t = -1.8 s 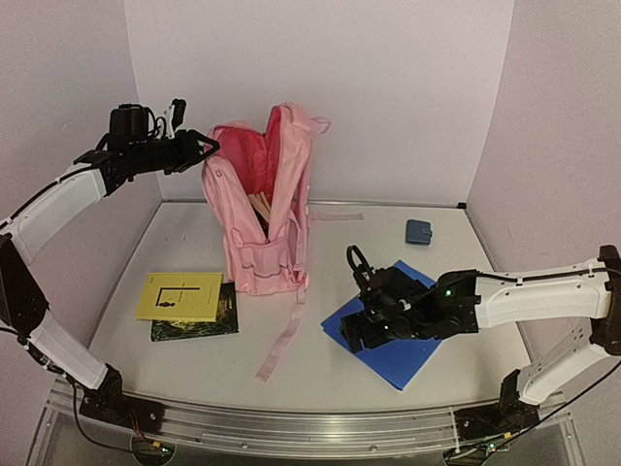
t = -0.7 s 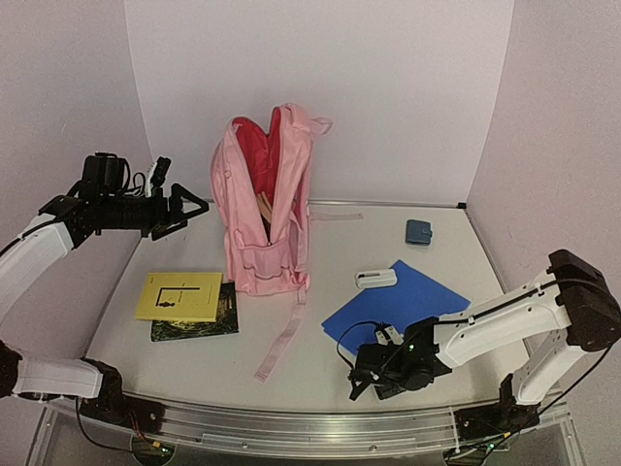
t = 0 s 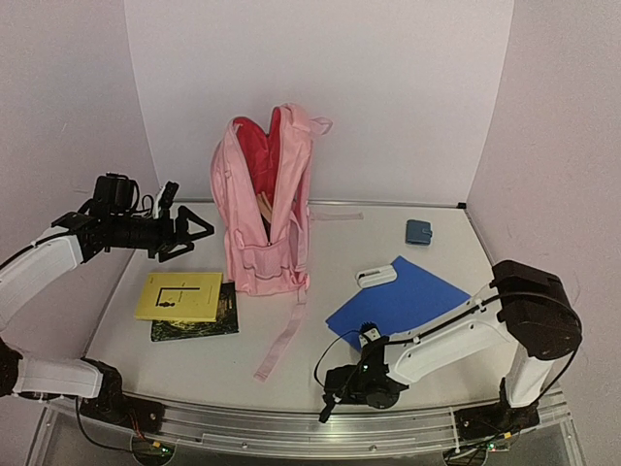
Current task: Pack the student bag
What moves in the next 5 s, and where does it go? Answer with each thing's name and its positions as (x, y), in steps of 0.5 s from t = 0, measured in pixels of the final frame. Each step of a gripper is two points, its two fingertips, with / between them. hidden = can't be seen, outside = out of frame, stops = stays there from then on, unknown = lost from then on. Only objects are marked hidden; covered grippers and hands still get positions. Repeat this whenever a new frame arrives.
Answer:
blue clip file folder: (400, 317) (403, 314) (403, 314) (403, 314) (403, 314) (403, 314) (397, 317) (373, 323) (352, 328) (343, 331) (337, 331)
white stapler: (376, 277) (376, 276) (376, 276) (376, 276) (376, 276) (376, 276) (373, 277) (352, 279) (338, 281) stops
robot's left gripper: (193, 245)/(212, 230) (204, 270)/(223, 255) (225, 304)/(245, 290) (239, 317)/(262, 306) (264, 334)/(290, 327) (272, 333)/(298, 325) (275, 333)/(301, 326) (278, 332)/(304, 324) (271, 342)/(297, 331) (282, 353)/(304, 344) (276, 360)/(298, 351)
robot's right gripper: (384, 369)/(400, 362) (392, 369)/(392, 369) (346, 371)/(353, 368) (384, 299)/(420, 302) (449, 272)/(478, 288) (452, 268)/(476, 282) (450, 279)/(470, 290) (416, 284)/(435, 292) (392, 294)/(410, 302) (395, 311)/(411, 320) (393, 322)/(407, 330)

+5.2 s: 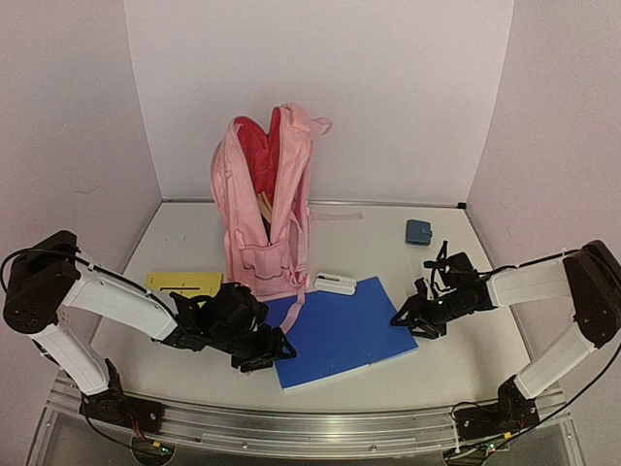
blue clip file folder: (335, 331) (335, 330) (336, 329) (343, 319) (352, 311) (357, 307) (358, 304) (353, 303) (342, 295) (328, 269) (328, 293)
robot's left gripper: (272, 362)/(295, 353) (274, 362)/(293, 354) (273, 361)/(289, 353) (267, 351)/(297, 349) (289, 314)/(325, 342) (339, 322)/(366, 359) (347, 313)/(365, 337) (355, 316)/(359, 322) (342, 280)/(345, 284) (303, 255)/(306, 258) (301, 272)/(302, 273)
robot's right gripper: (392, 322)/(405, 331) (396, 328)/(404, 334) (399, 313)/(401, 315) (398, 308)/(398, 308) (410, 290)/(410, 290) (414, 290)/(414, 290) (414, 288)/(414, 288) (415, 265)/(420, 273) (417, 198)/(438, 218) (410, 188)/(420, 194) (387, 235)/(391, 236)

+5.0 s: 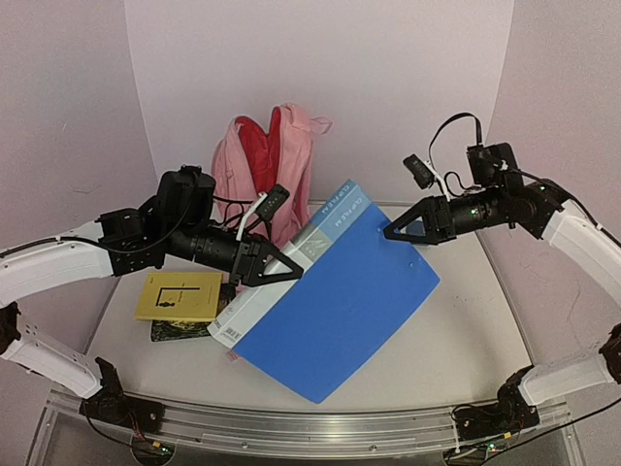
blue clip file folder: (327, 293) (339, 285) (363, 225) (388, 165) (377, 123) (343, 104) (319, 128) (304, 153) (294, 155) (285, 169) (291, 158)
robot's left gripper: (300, 270)/(301, 272) (305, 266)/(305, 268) (301, 228)/(307, 233) (219, 136)/(260, 132) (201, 161)/(240, 156) (215, 163)/(239, 159) (226, 162)/(230, 161) (231, 162)/(238, 160) (228, 162)/(232, 161) stops
robot's right gripper: (386, 233)/(393, 234) (395, 242)/(394, 241) (399, 233)/(399, 233) (450, 146)/(451, 147) (456, 92)/(457, 95) (401, 88)/(403, 91) (341, 108)/(346, 109) (324, 139)/(330, 139) (310, 131)/(316, 131) (299, 155)/(304, 156) (309, 139)/(315, 140)

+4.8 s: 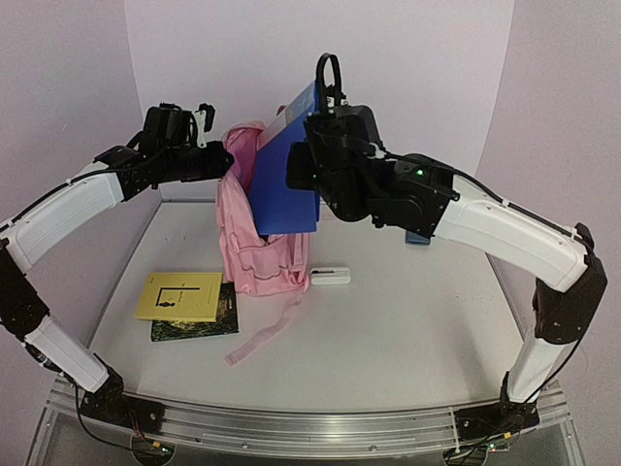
blue clip file folder: (285, 167) (302, 139) (289, 163) (276, 181) (267, 190) (263, 188) (261, 184) (266, 172) (272, 160) (274, 167) (277, 192)
robot's left gripper: (228, 162)/(231, 161) (227, 162)/(230, 161) (233, 162)/(236, 162) (240, 163)/(243, 163) (240, 163)/(243, 163) (238, 163)/(241, 162) (237, 163)/(240, 163) (237, 163)/(240, 163) (236, 164)/(239, 163) (237, 164)/(240, 164) (241, 165)/(245, 165)
robot's right gripper: (304, 151)/(310, 151) (322, 127)/(328, 128) (306, 151)/(312, 150) (275, 178)/(281, 177) (252, 180)/(282, 179) (261, 179)/(304, 176) (254, 250)/(287, 235) (262, 230)/(275, 225) (273, 197)/(273, 197) (266, 192)/(266, 192) (279, 196)/(281, 196)

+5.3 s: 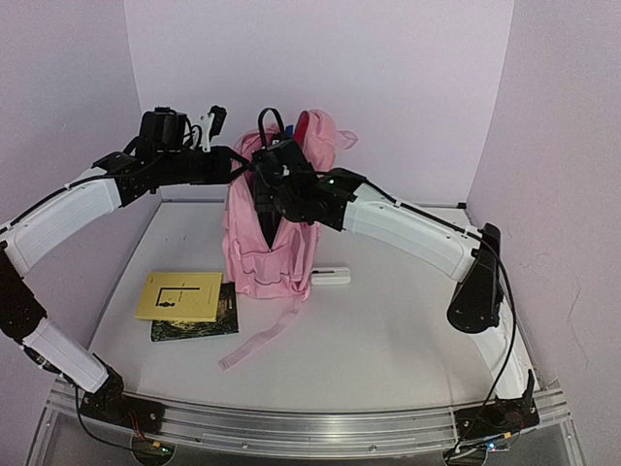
pink backpack: (273, 204) (271, 203) (270, 203) (270, 203) (271, 203) (272, 203) (272, 204) (274, 204) (277, 205) (280, 207) (284, 210)
robot's left gripper: (242, 166)/(248, 166) (228, 174)/(249, 172) (221, 195)/(245, 192) (228, 200)/(242, 199) (233, 200)/(242, 200) (236, 200)/(244, 200) (239, 201)/(247, 201) (243, 207)/(251, 207) (245, 226)/(257, 226) (270, 232)/(270, 232) (283, 236)/(283, 236)
robot's right gripper: (268, 187)/(281, 187) (252, 177)/(285, 175) (274, 194)/(295, 193) (263, 245)/(278, 242) (260, 245)/(274, 243) (271, 260)/(283, 259) (277, 257)/(277, 257) (278, 205)/(278, 205) (273, 241)/(282, 240) (288, 258)/(300, 256) (302, 253)/(313, 251)

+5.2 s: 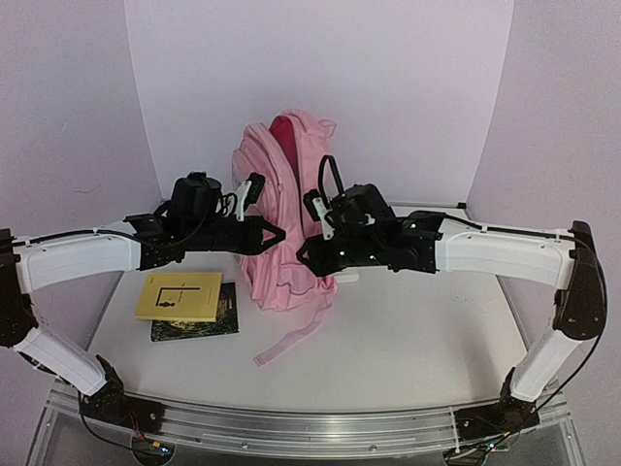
pink backpack: (285, 211) (284, 211) (282, 211) (281, 211) (277, 209) (286, 212) (295, 221) (305, 225) (305, 225) (316, 218) (325, 212)
robot's left gripper: (282, 235)/(282, 235) (278, 236)/(278, 236) (275, 236)/(275, 236) (271, 235)/(271, 235) (265, 231)/(265, 231) (282, 240)/(282, 240) (335, 250)/(335, 250) (349, 251)/(368, 257) (233, 197)/(258, 193) (212, 205)/(234, 195) (229, 194)/(244, 191)
robot's right gripper: (300, 256)/(310, 253) (295, 256)/(303, 254) (292, 261)/(302, 258) (294, 261)/(307, 257) (314, 309)/(329, 302) (308, 281)/(328, 276) (337, 251)/(374, 250) (350, 211)/(389, 216) (342, 209)/(352, 209) (378, 185)/(380, 184) (391, 184)/(393, 183)

